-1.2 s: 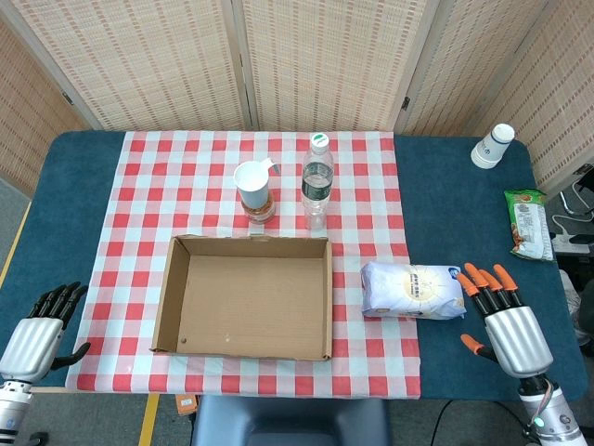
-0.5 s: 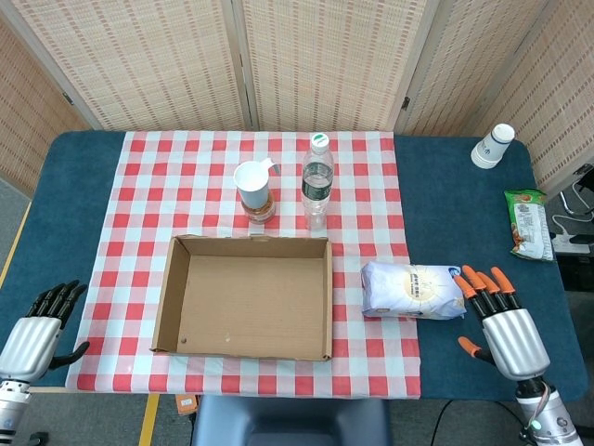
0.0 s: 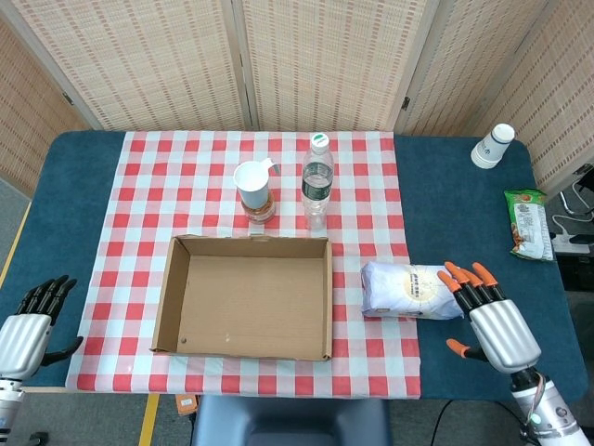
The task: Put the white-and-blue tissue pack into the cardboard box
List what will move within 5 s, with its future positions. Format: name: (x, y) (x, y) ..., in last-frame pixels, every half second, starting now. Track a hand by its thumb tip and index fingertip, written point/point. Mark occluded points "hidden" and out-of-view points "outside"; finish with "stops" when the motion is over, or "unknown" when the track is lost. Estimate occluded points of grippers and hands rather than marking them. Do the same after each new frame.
white-and-blue tissue pack: (413, 291) (413, 291) (413, 291) (412, 291) (413, 292) (405, 279) (351, 272) (262, 286) (234, 298) (239, 305) (239, 305)
left robot hand: (82, 338)/(75, 281) (78, 336)/(69, 278) (76, 335)/(66, 277) (75, 334)/(66, 277) (76, 334)/(66, 277) (78, 335)/(70, 278) (79, 336)/(72, 279) (77, 336)/(69, 278) (73, 335)/(64, 277) stops
right robot hand: (449, 342)/(440, 273) (442, 330)/(424, 263) (431, 322)/(410, 260) (425, 318)/(405, 263) (425, 315)/(407, 267) (420, 304)/(402, 254) (368, 299)/(347, 243) (280, 308)/(255, 253) (246, 314)/(219, 257) (262, 306)/(230, 240) (349, 296)/(327, 224)

